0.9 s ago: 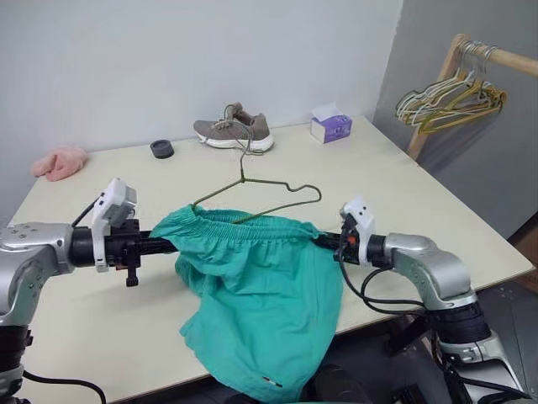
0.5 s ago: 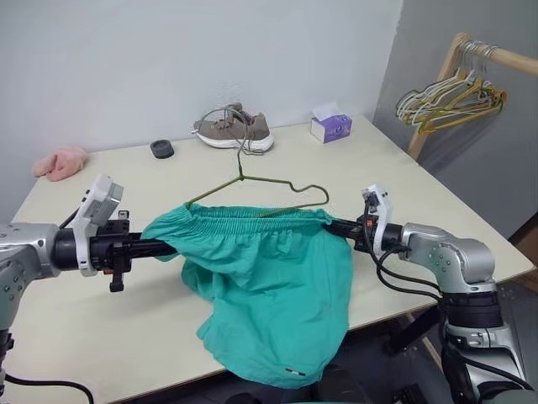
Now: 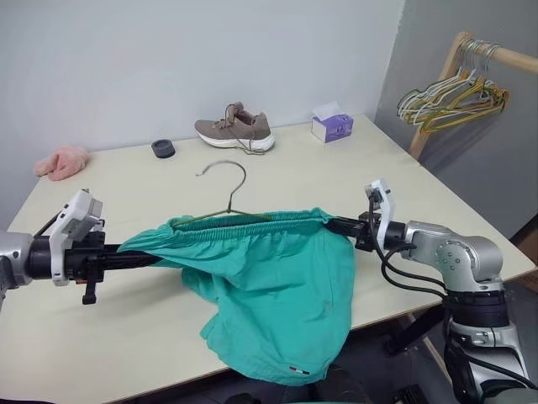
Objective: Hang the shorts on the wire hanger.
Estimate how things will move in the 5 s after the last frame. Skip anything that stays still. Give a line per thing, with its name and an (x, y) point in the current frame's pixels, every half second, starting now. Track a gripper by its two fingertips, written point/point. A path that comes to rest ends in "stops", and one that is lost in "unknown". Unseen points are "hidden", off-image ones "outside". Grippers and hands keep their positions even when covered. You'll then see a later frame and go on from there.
teal shorts: (265, 286) (272, 290) (282, 290) (291, 292) (293, 292) (293, 292) (293, 293) (293, 294) (292, 295) (301, 291) (354, 277)
green wire hanger: (229, 224) (248, 223) (265, 220) (273, 223) (273, 223) (273, 222) (274, 225) (276, 233) (281, 231) (313, 223) (403, 215)
left gripper: (166, 252)/(166, 258) (187, 252)/(187, 258) (212, 258)/(212, 264) (220, 260)/(220, 266) (220, 255)/(220, 261) (221, 254)/(221, 260) (221, 257)/(221, 263) (222, 259)/(222, 265) (217, 235)/(223, 254) (194, 208)/(210, 233) (267, 199)/(276, 235)
right gripper: (321, 221)/(323, 225) (315, 235)/(315, 239) (333, 229)/(322, 264) (360, 236)/(353, 268) (378, 242)/(375, 274) (366, 224)/(359, 258) (343, 218)/(336, 257) (331, 238)/(327, 253) (333, 247)/(330, 252) (357, 254)/(355, 259) (421, 265)/(418, 270)

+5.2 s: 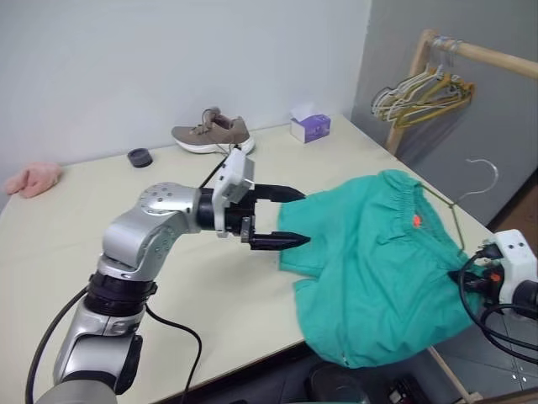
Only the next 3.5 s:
teal shorts: (380, 271) (489, 231) (523, 219) (522, 229) (522, 230) (522, 254) (524, 297) (530, 338)
left gripper: (306, 197)/(311, 239) (367, 178)/(374, 228) (398, 151)/(413, 204) (426, 156)/(444, 206) (440, 164)/(458, 213) (357, 183)/(386, 217) (214, 213)/(260, 222) (124, 227)/(182, 221)
right gripper: (450, 270)/(447, 274) outside outside outside outside outside outside (332, 191)/(305, 208)

